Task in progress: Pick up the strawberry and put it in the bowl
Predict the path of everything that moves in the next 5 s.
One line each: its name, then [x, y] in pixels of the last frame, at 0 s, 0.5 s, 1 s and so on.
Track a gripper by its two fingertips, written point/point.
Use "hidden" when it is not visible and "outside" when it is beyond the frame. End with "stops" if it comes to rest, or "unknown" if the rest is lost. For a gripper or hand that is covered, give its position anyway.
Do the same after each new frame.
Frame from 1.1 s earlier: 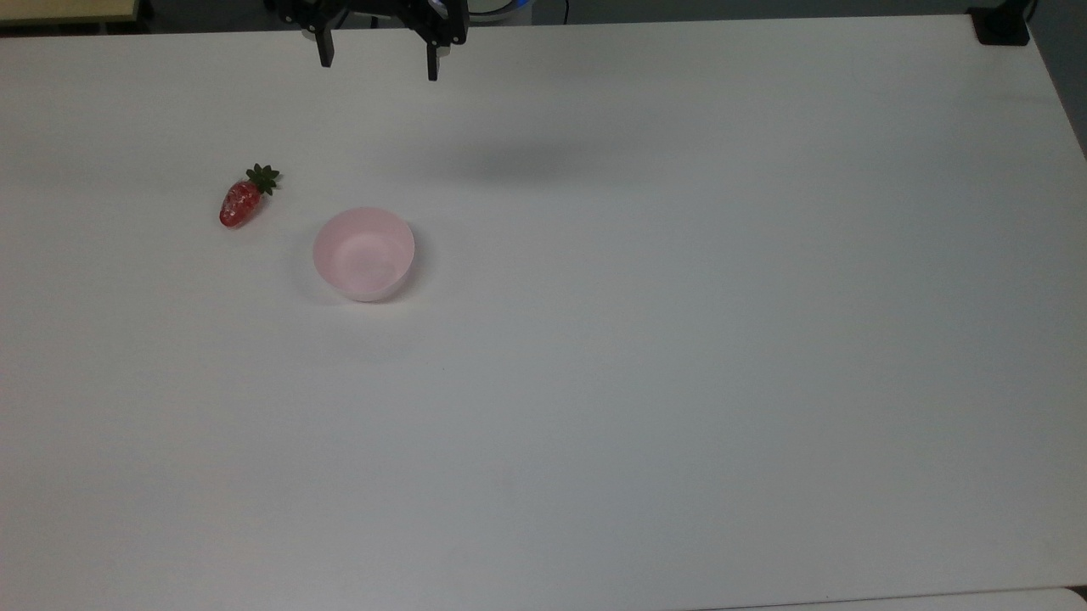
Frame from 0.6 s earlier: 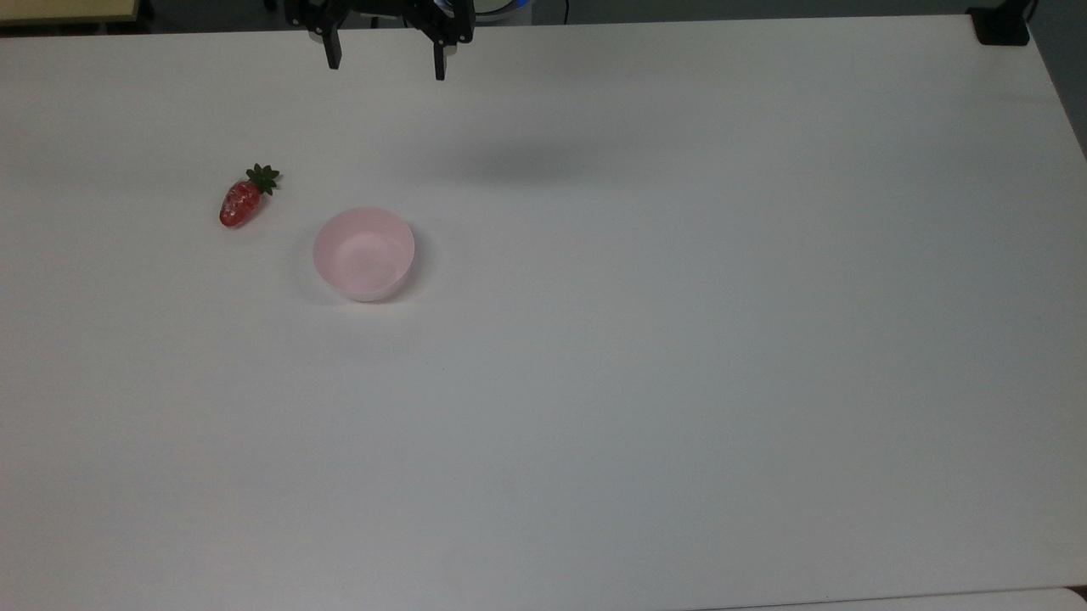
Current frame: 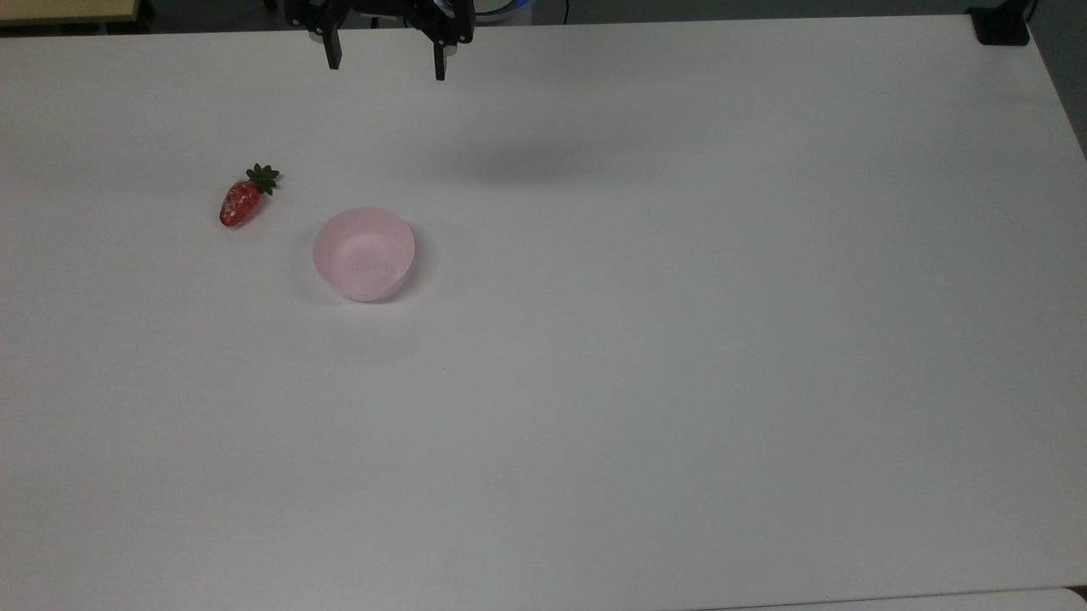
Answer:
red toy strawberry: [241, 204] [241, 204] [241, 204] [241, 204] [241, 204] [237, 204] [230, 205] [261, 202] [323, 217] [357, 235] [360, 259]
green strawberry leaf cap: [263, 178] [263, 178] [263, 178] hidden hidden hidden hidden [243, 188] stops
black two-finger gripper: [335, 68]/[440, 80] [325, 71]/[430, 83] [230, 65]/[321, 90] [212, 146]/[282, 177] [213, 183]/[274, 216] [209, 190]/[260, 217] [213, 198]/[246, 217] [246, 195]/[280, 212] [308, 211]/[343, 227] [328, 228]/[379, 251] [307, 202]/[377, 234]

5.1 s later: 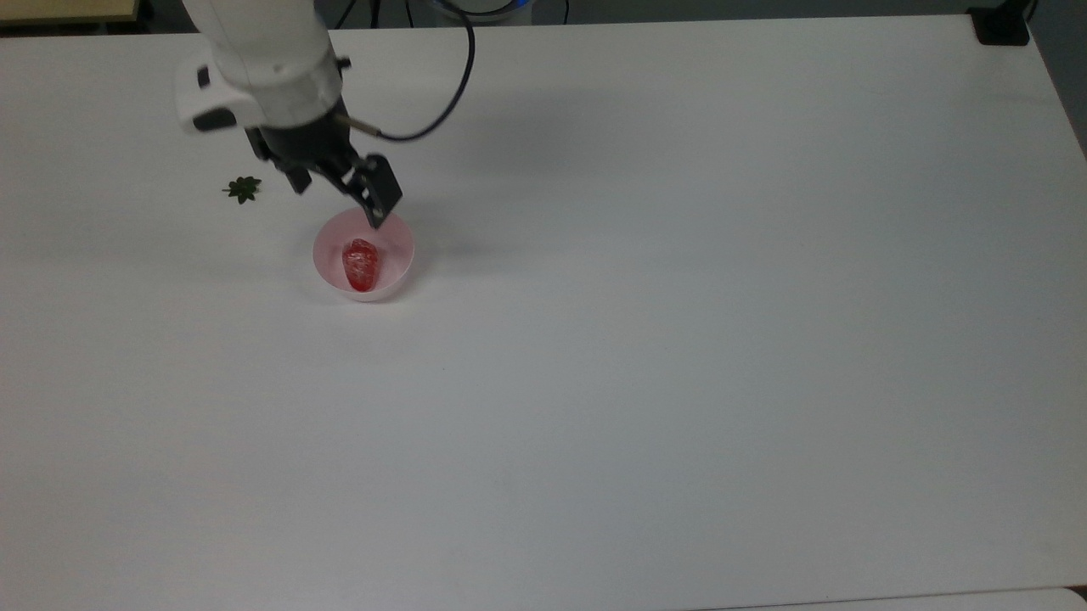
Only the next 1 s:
black two-finger gripper: [301, 194]/[375, 227] [302, 47]/[392, 80] [302, 39]/[404, 55]

